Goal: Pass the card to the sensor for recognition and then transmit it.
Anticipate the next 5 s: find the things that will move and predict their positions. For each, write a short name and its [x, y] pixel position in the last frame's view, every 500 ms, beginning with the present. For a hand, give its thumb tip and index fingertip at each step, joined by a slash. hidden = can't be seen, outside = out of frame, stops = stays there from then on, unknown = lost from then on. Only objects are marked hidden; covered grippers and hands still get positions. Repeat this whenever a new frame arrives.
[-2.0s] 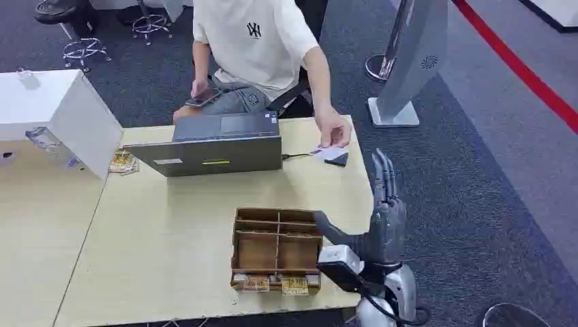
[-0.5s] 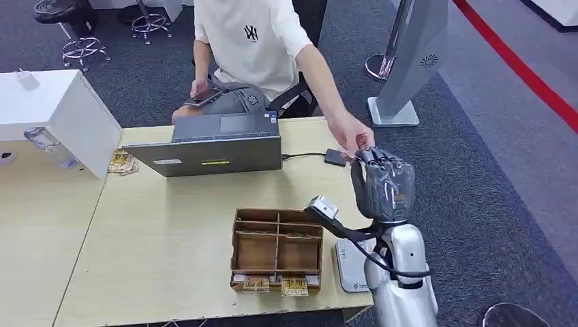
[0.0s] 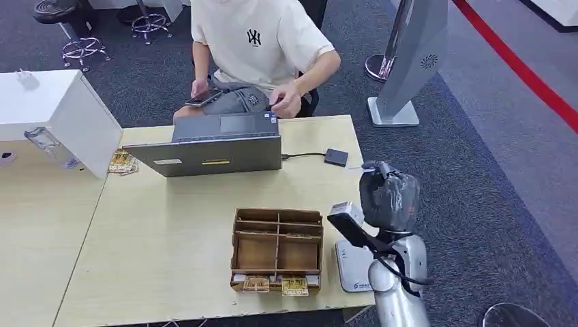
white ID card: [363, 168] [359, 191] [358, 218] [364, 241] [367, 248] [375, 239] [379, 244] [383, 245] [379, 249] [374, 254] [371, 254]
robot hand: [365, 174]/[364, 165] [359, 196]/[356, 189] [371, 220]/[366, 214] [374, 242]/[370, 235] [378, 246]/[373, 240] [384, 239]/[381, 230] [387, 238]/[385, 229] [390, 238]/[389, 227] [383, 243]/[382, 233] [377, 248]/[375, 238] [374, 247]/[373, 237]
human hand on the right: [271, 102]/[275, 109] [212, 95]/[209, 103] [206, 101]/[203, 108] [212, 100]/[205, 111] [213, 98]/[209, 112] [208, 97]/[204, 112] [210, 94]/[202, 111] [206, 93]/[197, 109] stops

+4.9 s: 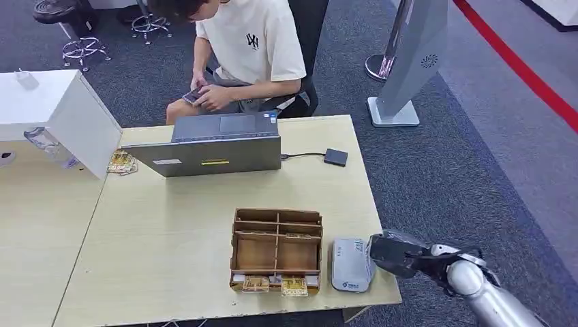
white ID card: [372, 255] [368, 250] [366, 242] [362, 249] [358, 253] [354, 252] [349, 246] [341, 222] [331, 185] [321, 148] [288, 120]
grey card reader: [351, 265] [348, 265] [347, 265] [343, 264] [340, 263] [337, 262] [334, 261] stops
robot hand: [375, 248]/[373, 238] [372, 242]/[372, 231] [369, 238]/[369, 227] [365, 244]/[365, 233] [360, 246]/[359, 235] [354, 243]/[352, 232] [350, 241]/[348, 231] [343, 220]/[339, 210] [333, 185]/[329, 176] [324, 150]/[318, 143] [295, 117]/[290, 110]
human hand on the right: [201, 91]/[193, 105] [205, 91]/[197, 106] [210, 93]/[203, 109] [211, 94]/[204, 110] [209, 94]/[202, 110] [205, 94]/[198, 108] [201, 94]/[194, 107] [202, 93]/[196, 106] [207, 92]/[200, 106] [211, 92]/[204, 106] [244, 83]/[235, 85]

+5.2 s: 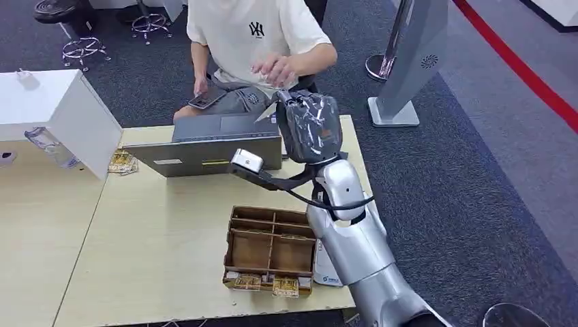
white ID card: [268, 110] [275, 103] [241, 79] [235, 70] [236, 66] [230, 65] [225, 64] [223, 65] stops
dark smartphone: [206, 98] [206, 97] [204, 95] [205, 96] [208, 98] [202, 95] [197, 92] stops
robot hand: [279, 105]/[275, 97] [287, 99]/[286, 89] [286, 125]/[297, 69] [294, 148]/[315, 90] [304, 171]/[334, 121] [295, 202]/[314, 158] [286, 234]/[294, 196] [283, 249]/[285, 216] [285, 252]/[285, 225] [286, 255]/[285, 234] [287, 252]/[285, 235]
human hand on the left: [203, 91]/[196, 96] [202, 90]/[194, 96] [200, 90]/[192, 93] [202, 91]/[193, 95] [204, 93]/[196, 98] [200, 89]/[192, 93] [197, 86]/[188, 89] stops
human hand on the right: [265, 78]/[254, 70] [280, 92]/[278, 107] [243, 76]/[244, 84] [235, 68]/[235, 77] [235, 61]/[231, 73] [230, 59]/[226, 72] [226, 58]/[221, 70] [224, 58]/[219, 71] stops

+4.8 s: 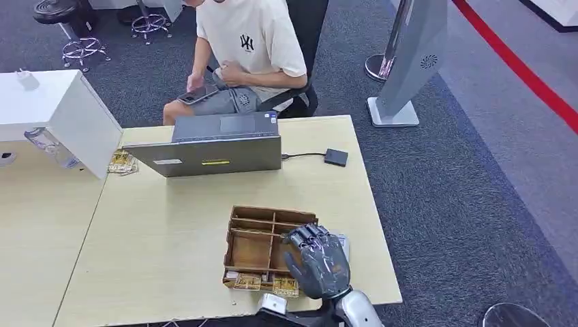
white ID card: [220, 70] [220, 65] [219, 71] [219, 68] [219, 64] [219, 60] [218, 57] [216, 58] [216, 61] [233, 66] [186, 99]
gold patterned card: [293, 238] [293, 238] [293, 238] [299, 225] [306, 212] [312, 196] [292, 169] [260, 135] [230, 110] [153, 147] [130, 166]
dark smartphone: [199, 94] [193, 89] [200, 95] [197, 92] [194, 90] [191, 86] [189, 79] [188, 81] [199, 92] [212, 94] hidden
robot hand: [286, 255]/[284, 238] [288, 248]/[286, 232] [293, 248]/[291, 228] [302, 234]/[301, 218] [312, 220]/[312, 209] [323, 204]/[324, 197] [307, 179]/[306, 171] [270, 143]/[269, 133] [240, 116]/[240, 105] [167, 148]/[162, 133] [142, 164]/[136, 149]
human hand on the left: [196, 88]/[188, 92] [193, 82]/[185, 86] [197, 89]/[189, 93] [195, 86]/[187, 90] [194, 83]/[186, 87] [191, 79]/[184, 83] [187, 71]/[181, 75] [187, 73]/[181, 77] [196, 85]/[188, 90] [207, 89]/[199, 96] [206, 81]/[201, 87]
human hand on the right: [222, 63]/[219, 75] [222, 59]/[218, 70] [219, 68]/[216, 73] [220, 64]/[216, 71] [220, 61]/[216, 69] [220, 55]/[216, 67] [219, 51]/[214, 63] [217, 53]/[212, 63] [214, 58]/[209, 68] [220, 73]/[224, 89] [164, 101]/[165, 125]

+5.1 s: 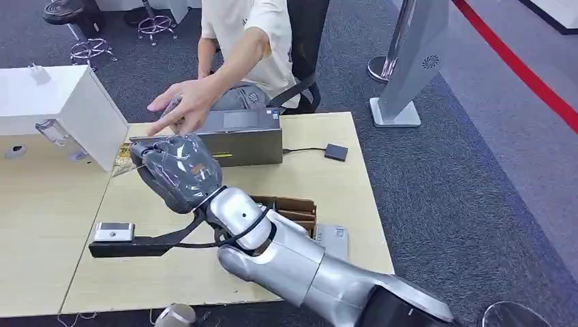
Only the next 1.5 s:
white ID card: [173, 107] [155, 132] [176, 121] [214, 60]
gold patterned card: [128, 168] [123, 179] [137, 167] [201, 59]
robot hand: [140, 166]/[134, 151] [135, 178]/[127, 163] [150, 174]/[143, 156] [134, 207]/[134, 138]
human hand on the right: [150, 107]/[149, 133] [135, 129]/[138, 154] [154, 118]/[152, 147] [206, 57]/[202, 67]

